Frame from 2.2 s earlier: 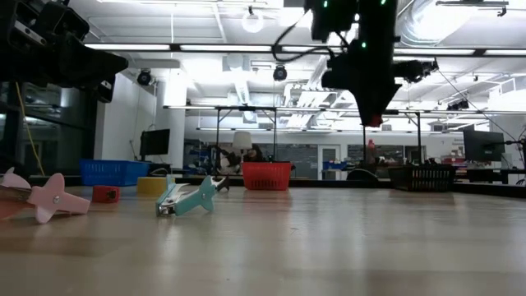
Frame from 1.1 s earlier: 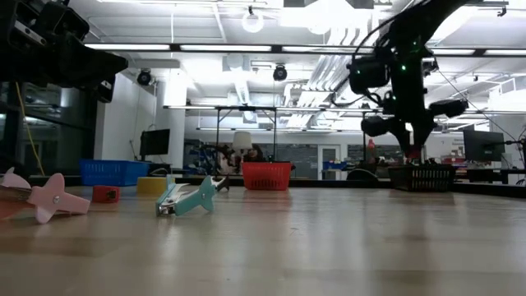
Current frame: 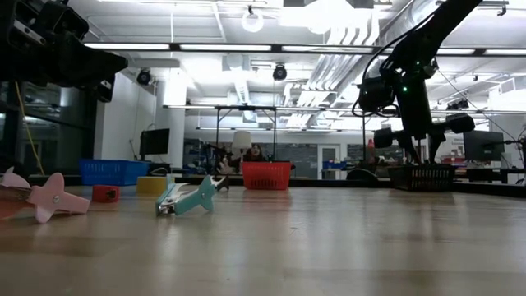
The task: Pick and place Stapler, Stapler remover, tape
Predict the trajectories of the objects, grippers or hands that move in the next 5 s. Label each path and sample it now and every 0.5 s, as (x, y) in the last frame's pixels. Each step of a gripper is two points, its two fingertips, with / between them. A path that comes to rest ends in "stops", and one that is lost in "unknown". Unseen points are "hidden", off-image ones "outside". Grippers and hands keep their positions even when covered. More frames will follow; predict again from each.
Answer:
robot's left gripper: (124, 66)/(124, 66) (124, 66)/(124, 66) (124, 66)/(124, 66) (124, 66)/(124, 66) (124, 66)/(124, 66) (124, 66)/(124, 66) (127, 68)/(127, 68) (138, 62)/(138, 62) (150, 76)/(150, 76) (159, 112)/(159, 112) (137, 135)/(137, 135)
robot's right gripper: (424, 165)/(433, 164) (418, 165)/(428, 164) (390, 160)/(398, 159) (379, 150)/(385, 149) (388, 145)/(392, 146) (398, 137)/(401, 139) stops

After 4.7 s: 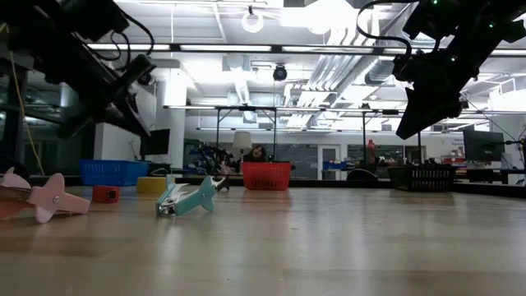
small red stapler: (105, 194) (105, 194) (105, 194) (105, 194) (105, 194) (105, 194) (105, 194) (105, 194) (104, 194) (112, 194) (167, 162)
robot's left gripper: (147, 134)/(147, 134) (132, 133)/(132, 133) (120, 129)/(120, 129) (123, 119)/(123, 119) (125, 120)/(116, 103) (130, 132)/(91, 124) (132, 164)/(84, 165) (129, 193)/(78, 197) (119, 197)/(82, 199) (106, 198)/(93, 199) (175, 167)/(168, 169)

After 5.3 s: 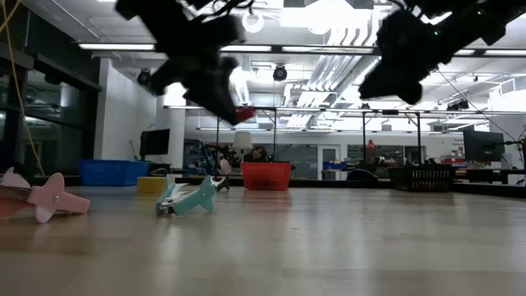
small red stapler: (242, 115) (299, 32) (307, 13) (307, 11) (308, 10) (308, 9) (309, 38) (342, 81) (395, 133) (418, 152) hidden
robot's left gripper: (239, 119)/(236, 121) (298, 39)/(298, 38) (303, 24)/(304, 23) (304, 23)/(305, 21) (304, 22)/(305, 21) (304, 22)/(305, 20) (293, 33)/(298, 32) (256, 53)/(260, 54) (244, 52)/(247, 52) stops
robot's right gripper: (358, 94)/(359, 100) (335, 41)/(335, 47) (323, 2)/(322, 19) (307, 1)/(304, 19) (306, 4)/(305, 13) (306, 5)/(305, 9) (305, 14)/(305, 17) (336, 82)/(339, 84) (394, 131)/(397, 132) (421, 151)/(425, 152) (421, 159)/(426, 161)

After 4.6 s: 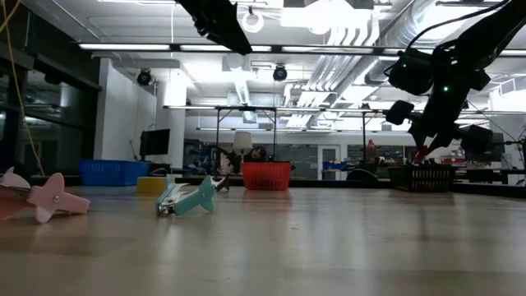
robot's left gripper: (245, 52)/(249, 51) (244, 53)/(248, 52) (242, 55)/(246, 54) (237, 60)/(242, 58) (218, 73)/(225, 73) (171, 116)/(175, 113) (151, 156)/(155, 154) (150, 166)/(149, 164) (151, 176)/(148, 174) (151, 190)/(148, 189) (151, 193)/(149, 193)
robot's right gripper: (422, 151)/(426, 152) (419, 159)/(426, 162) (412, 157)/(427, 164) (385, 130)/(400, 138) (363, 105)/(375, 113) (341, 75)/(350, 86) (336, 59)/(342, 71) (359, 46)/(364, 59) (383, 55)/(385, 71) (405, 90)/(409, 103) (405, 85)/(405, 101)

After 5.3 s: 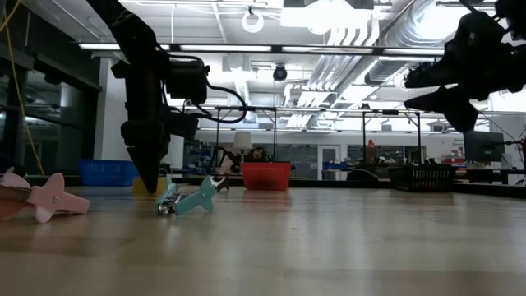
yellow tape roll: (149, 185) (149, 185) (149, 185) (174, 169) (216, 143) (257, 116) (268, 141) (266, 154) stops
robot's left gripper: (150, 193)/(150, 193) (150, 193)/(150, 193) (150, 193)/(150, 193) (186, 167)/(186, 166) (244, 120)/(245, 119) (266, 117)/(268, 116) (279, 142)/(281, 141) (273, 164)/(275, 164) (273, 164)/(275, 164) (274, 162)/(276, 163) (272, 158)/(274, 158)

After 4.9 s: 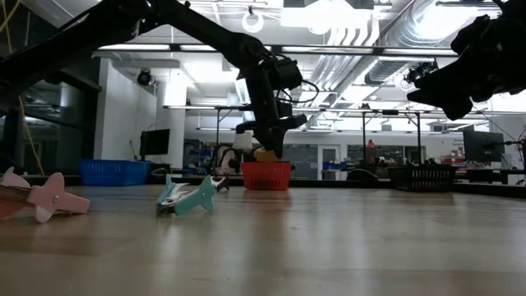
robot's left gripper: (274, 157)/(276, 157) (272, 165)/(274, 165) (268, 171)/(270, 171) (269, 172)/(277, 170) (267, 150)/(276, 147) (235, 128)/(243, 127) (212, 128)/(218, 128) (198, 146)/(206, 147) (197, 176)/(208, 176) (203, 176)/(215, 177) (192, 188)/(205, 189)

